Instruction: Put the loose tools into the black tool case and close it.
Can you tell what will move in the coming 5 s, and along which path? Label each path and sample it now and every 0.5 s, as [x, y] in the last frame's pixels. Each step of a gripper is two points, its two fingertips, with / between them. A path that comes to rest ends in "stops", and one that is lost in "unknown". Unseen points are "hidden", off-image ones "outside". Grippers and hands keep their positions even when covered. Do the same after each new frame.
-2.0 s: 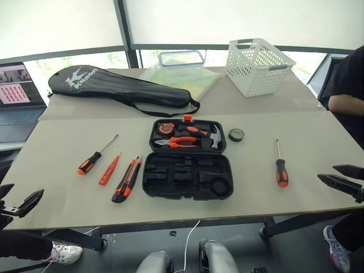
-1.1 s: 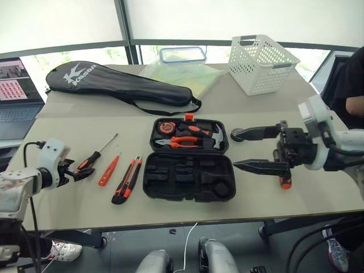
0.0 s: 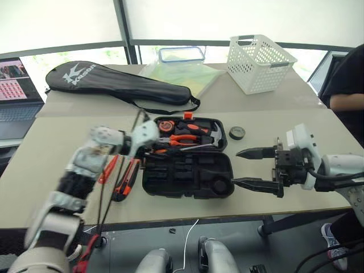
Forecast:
black and orange screwdriver: [180, 150] [181, 155] [179, 156] [178, 156] [182, 157] [181, 157] [178, 156] [178, 156] [179, 156] [177, 155] [175, 155]
black and orange screwdriver: [282, 164] [283, 164] [283, 164] [283, 164] [285, 166] [284, 165] [282, 163] [253, 163] [207, 163] [195, 163] [192, 163]
left gripper: [171, 147]/[179, 151] [173, 151]/[182, 155] [172, 152]/[181, 156] [175, 153]/[179, 156] [180, 154]/[182, 157] [177, 132]/[177, 151] [180, 130]/[182, 156] [171, 141]/[172, 168] [160, 156]/[158, 183] [156, 156]/[154, 182] [152, 151]/[153, 177]
right gripper: [235, 155]/[230, 180] [238, 155]/[233, 180] [238, 154]/[232, 179] [237, 155]/[232, 181] [239, 159]/[233, 185] [283, 158]/[265, 169] [294, 168]/[275, 169] [263, 167]/[255, 169] [218, 160]/[217, 167] [203, 154]/[203, 164] [196, 146]/[192, 160]

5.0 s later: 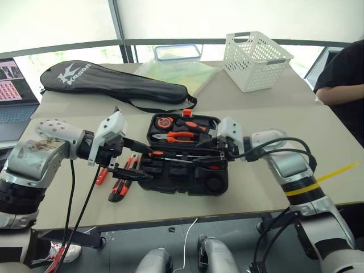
orange voltage tester pen: [106, 169] [104, 170] [103, 170] [110, 166] [104, 171] [107, 168] [142, 137] [165, 164] [171, 165] stops
left gripper: [152, 151]/[153, 177] [135, 154]/[140, 177] [118, 157]/[127, 177] [63, 183]/[84, 194] [87, 172]/[106, 179] [101, 169]/[108, 173] [135, 136]/[138, 144] [150, 161]/[154, 167] [158, 162]/[161, 168] [162, 150]/[159, 172] [171, 157]/[171, 163]
right gripper: [196, 146]/[192, 160] [195, 142]/[192, 152] [194, 137]/[192, 143] [198, 141]/[199, 170] [196, 147]/[193, 176] [193, 151]/[191, 181] [206, 163]/[205, 193] [206, 163]/[205, 195] [206, 162]/[204, 192] [206, 163]/[204, 192] [211, 161]/[207, 190]

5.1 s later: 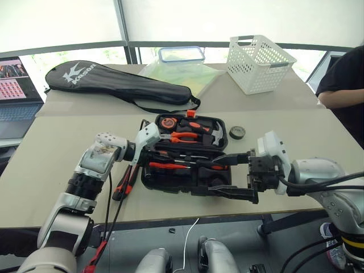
orange and black utility knife: [127, 178] [127, 178] [125, 179] [125, 179] [127, 178] [141, 173] [155, 168] [168, 174] [172, 179] stops
left gripper: [173, 159]/[175, 161] [166, 161]/[168, 164] [142, 156]/[145, 162] [113, 159]/[124, 171] [106, 176]/[122, 192] [121, 171]/[132, 187] [137, 165]/[141, 182] [150, 166]/[148, 184] [155, 167]/[150, 184] [158, 166]/[153, 183] [155, 174]/[154, 177]
right gripper: [212, 161]/[208, 189] [210, 160]/[206, 186] [209, 155]/[205, 183] [204, 155]/[203, 183] [200, 158]/[202, 187] [204, 161]/[205, 190] [209, 164]/[209, 194] [211, 166]/[210, 196] [212, 165]/[209, 195] [211, 166]/[208, 195] [209, 167]/[207, 196]

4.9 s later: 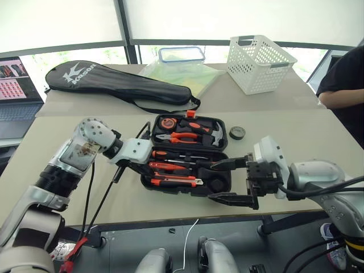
black tool case: [188, 156] [189, 156] [188, 156] [189, 156] [188, 156] [182, 156] [180, 156] [180, 156] [185, 156] stops
black and orange screwdriver: [179, 156] [180, 156] [179, 156] [179, 156] [178, 156] [173, 156] [171, 156] [169, 156] [175, 155] stops
black and orange screwdriver: [198, 164] [200, 164] [198, 164] [199, 164] [198, 164] [193, 164] [191, 164] [190, 164] [195, 163] stops
orange voltage tester pen: [169, 167] [171, 167] [170, 167] [171, 167] [170, 167] [164, 168] [162, 168] [162, 168] [167, 166] stops
black tape roll: [237, 133] [239, 134] [237, 133] [238, 134] [236, 133] [231, 132] [229, 131] [231, 129] [207, 178] [217, 181] [217, 183]
left gripper: [155, 173]/[154, 176] [156, 177]/[154, 180] [177, 174]/[176, 177] [174, 173]/[172, 176] [155, 150]/[151, 166] [158, 134]/[159, 162] [156, 133]/[159, 163] [160, 138]/[160, 169] [163, 158]/[155, 191] [163, 158]/[158, 189] [159, 156]/[158, 187]
right gripper: [210, 167]/[208, 196] [208, 167]/[206, 196] [209, 167]/[206, 196] [214, 165]/[210, 193] [259, 145]/[247, 164] [244, 128]/[233, 144] [229, 130]/[222, 146] [232, 125]/[226, 134] [209, 182]/[206, 190] [222, 184]/[220, 194] [220, 167]/[226, 191]

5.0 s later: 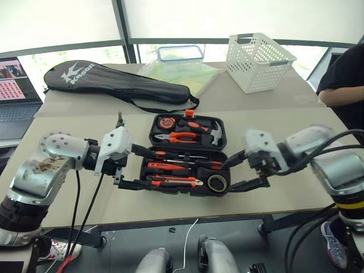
black tool case: [187, 156] [187, 156] [186, 159] [190, 171] [189, 171] [187, 172] [190, 171] [189, 141] [190, 150] [193, 165] [195, 165]
black and orange screwdriver: [177, 155] [177, 155] [176, 158] [178, 171] [178, 171] [176, 173] [178, 172] [177, 151] [177, 152] hidden hidden
black and orange screwdriver: [197, 163] [197, 163] [197, 166] [200, 179] [200, 179] [198, 179] [201, 177] [199, 155] [198, 156] hidden hidden
orange voltage tester pen: [168, 166] [168, 166] [168, 170] [170, 185] [171, 185] [168, 187] [171, 185] [172, 163] [172, 163] hidden hidden
orange and black utility knife: [173, 181] [173, 181] [174, 185] [177, 201] [178, 202] [176, 203] [179, 201] [179, 176] [179, 175] hidden hidden
black tape roll: [217, 183] [217, 183] [218, 186] [224, 200] [225, 199] [224, 199] [226, 196] [223, 170] [220, 171] hidden hidden
left gripper: [159, 156]/[158, 187] [139, 160]/[139, 168] [142, 165]/[142, 168] [137, 176]/[138, 180] [123, 159]/[129, 166] [156, 146]/[162, 148] [148, 142]/[150, 146] [145, 119]/[146, 122] [144, 134]/[146, 138] [110, 145]/[123, 154] [157, 140]/[160, 144]
right gripper: [220, 167]/[226, 191] [229, 162]/[230, 169] [229, 165]/[230, 168] [238, 173]/[238, 178] [248, 157]/[244, 166] [222, 146]/[219, 149] [223, 140]/[221, 143] [226, 117]/[225, 119] [233, 134]/[229, 137] [251, 168]/[242, 183] [227, 186]/[225, 191]

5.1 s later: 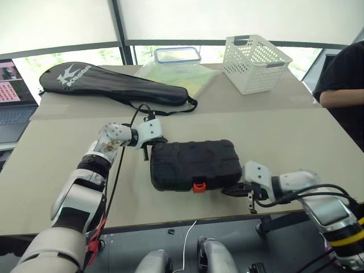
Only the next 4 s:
left gripper: [167, 139]/[168, 142] [167, 158]/[167, 160] [196, 164]/[196, 167] [197, 164]/[196, 167] [197, 164]/[196, 167] [199, 164]/[198, 167] stops
right gripper: [222, 190]/[221, 192] [227, 172]/[227, 175] [232, 182]/[232, 184] [228, 178]/[228, 180] [226, 173]/[226, 175] [225, 176]/[225, 178] [222, 177]/[222, 179] [219, 177]/[219, 180] [216, 171]/[216, 173]

